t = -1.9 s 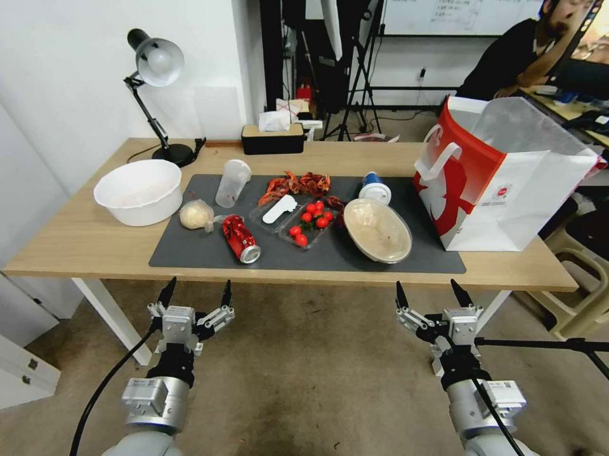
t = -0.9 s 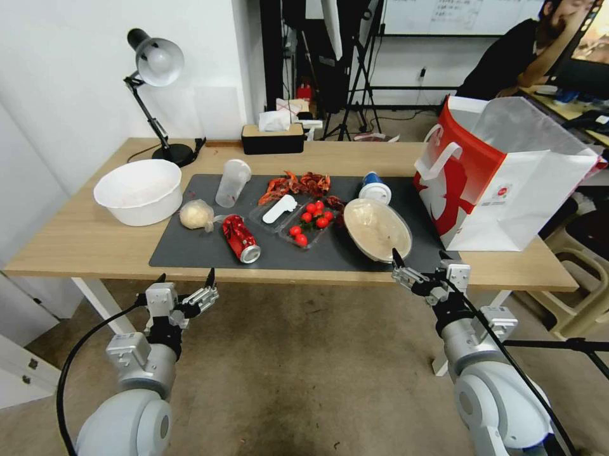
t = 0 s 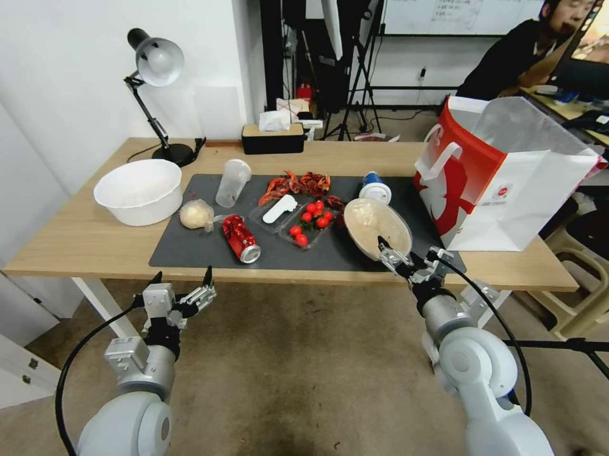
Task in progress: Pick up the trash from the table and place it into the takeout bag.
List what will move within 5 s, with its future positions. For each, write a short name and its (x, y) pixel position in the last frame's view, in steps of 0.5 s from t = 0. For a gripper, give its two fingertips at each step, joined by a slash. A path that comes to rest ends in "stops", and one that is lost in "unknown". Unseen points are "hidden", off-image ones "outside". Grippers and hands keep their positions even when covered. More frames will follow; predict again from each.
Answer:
beige oval takeout bowl: (378, 231) (375, 231) (377, 215) (427, 154) (517, 92) (555, 93) (549, 114) hidden hidden hidden hidden
robot's left gripper: (163, 273)/(210, 267) (163, 274)/(211, 268) (163, 273)/(211, 267) (162, 272)/(210, 267) (163, 271)/(212, 267) (165, 269)/(215, 265) (171, 268)/(221, 265) (172, 267)/(221, 264) (172, 268)/(221, 266) (181, 268)/(227, 268) (181, 268)/(226, 268)
robot's right gripper: (410, 251)/(381, 236) (401, 249)/(387, 241) (405, 241)/(404, 241) (465, 153)/(464, 153) (606, 85)/(605, 85) outside outside/(585, 105) outside/(574, 98) (560, 130)/(508, 120) (464, 258)/(414, 253) (450, 274)/(403, 268)

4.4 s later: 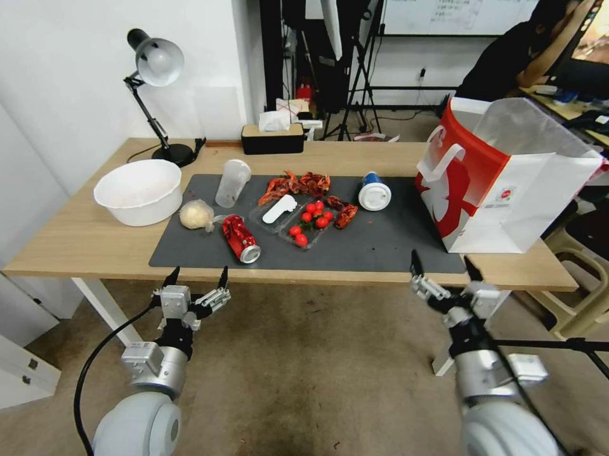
blue paper cup with white lid: (374, 192) (374, 192) (374, 192) (374, 192) (374, 192) (373, 191) (373, 190) (374, 185) (377, 150) (486, 89) (557, 85)
robot's right gripper: (478, 238)/(427, 233) (451, 273)/(403, 268) (447, 272)/(400, 267) (433, 252)/(391, 244) (400, 203)/(365, 196) (391, 192)/(357, 186) (389, 193)/(356, 187) (385, 193)/(362, 189) (381, 178)/(359, 175) (401, 126)/(377, 122) (585, 97)/(543, 91)

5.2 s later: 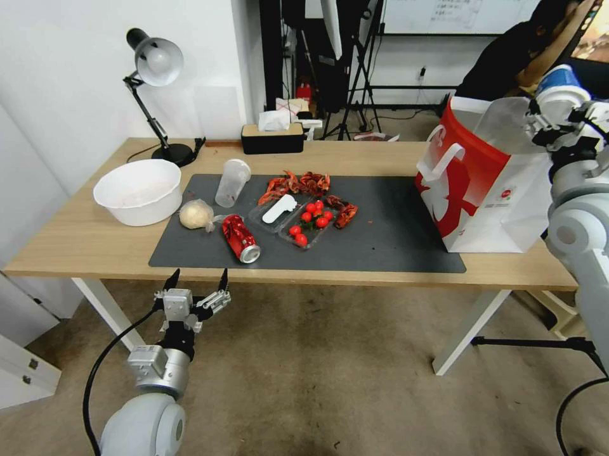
robot's left gripper: (181, 271)/(226, 270) (181, 270)/(227, 270) (184, 271)/(230, 271) (184, 272)/(229, 272) (187, 271)/(231, 272) (187, 272)/(232, 273) (187, 270)/(231, 271) (203, 257)/(245, 257) (232, 255)/(271, 250) (234, 249)/(272, 243) (238, 248)/(267, 244)
robot's right gripper: (582, 103)/(540, 97) (602, 108)/(538, 99) (565, 74)/(514, 62) (483, 158)/(433, 160) (464, 245)/(414, 246) (449, 276)/(402, 275) (448, 275)/(401, 274) (451, 274)/(403, 273) stops

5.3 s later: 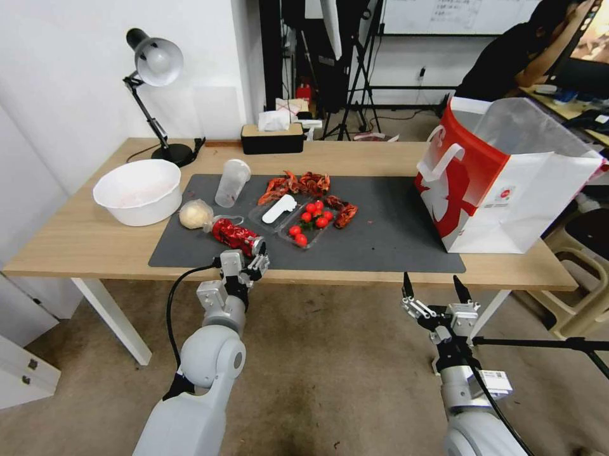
crushed red soda can: (238, 237) (234, 232) (233, 227) (254, 192) (317, 148) (417, 115) (517, 90) (508, 105) hidden hidden hidden
robot's left gripper: (239, 248)/(264, 244) (246, 247)/(253, 246) (247, 245)/(249, 245) (267, 212)/(269, 212) (332, 169)/(334, 170) (423, 140)/(425, 142) (517, 125)/(519, 126) (504, 131)/(506, 132) (489, 117)/(517, 130) (385, 118)/(426, 132) (274, 159)/(312, 170)

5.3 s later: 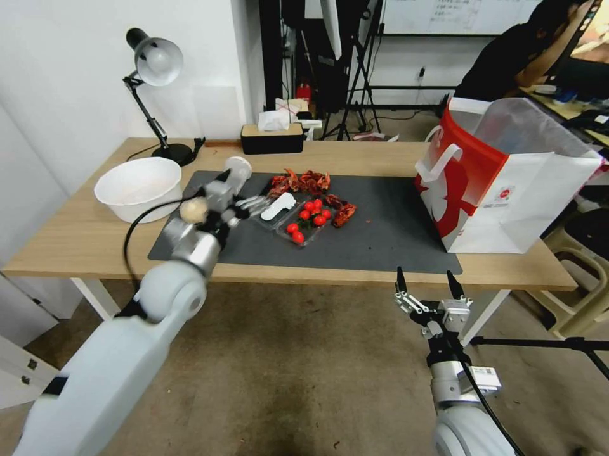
bun in clear plastic bag: (200, 211) (200, 211) (200, 211) (200, 211) (200, 211) (200, 211) (199, 210) (198, 209) (196, 207) (197, 203) (250, 162)
robot's left gripper: (231, 171)/(271, 181) (167, 209)/(212, 212) (159, 255)/(204, 257) (160, 261)/(205, 263) (168, 247)/(213, 250) (181, 214)/(222, 214) (178, 207)/(215, 203) (177, 213)/(208, 210) (187, 211)/(199, 210) (191, 210)/(193, 210) (193, 206)/(196, 206)

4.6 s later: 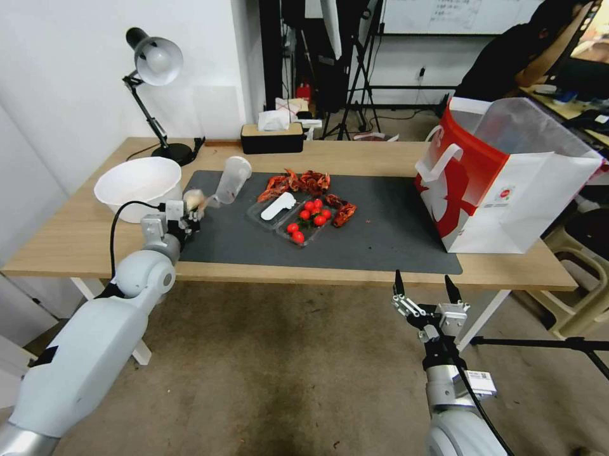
bun in clear plastic bag: (197, 202) (263, 152) (367, 120) (477, 100) (517, 104) (517, 115) hidden hidden hidden hidden hidden
robot's left gripper: (190, 210)/(193, 210) (196, 202)/(198, 202) (303, 135)/(306, 136) (456, 103)/(459, 104) (510, 112)/(514, 113) (501, 115)/(519, 123) (482, 111)/(527, 131) (438, 87)/(486, 102) (329, 121)/(366, 130) (257, 154)/(293, 162) (200, 194)/(240, 200)
robot's right gripper: (447, 275)/(400, 269) (447, 275)/(400, 270) (449, 275)/(401, 270) (450, 271)/(402, 265) (450, 269)/(402, 264) (447, 269)/(400, 264) (446, 267)/(399, 262) (444, 268)/(398, 263) (441, 268)/(394, 264) (440, 268)/(393, 264) (436, 268)/(390, 265)

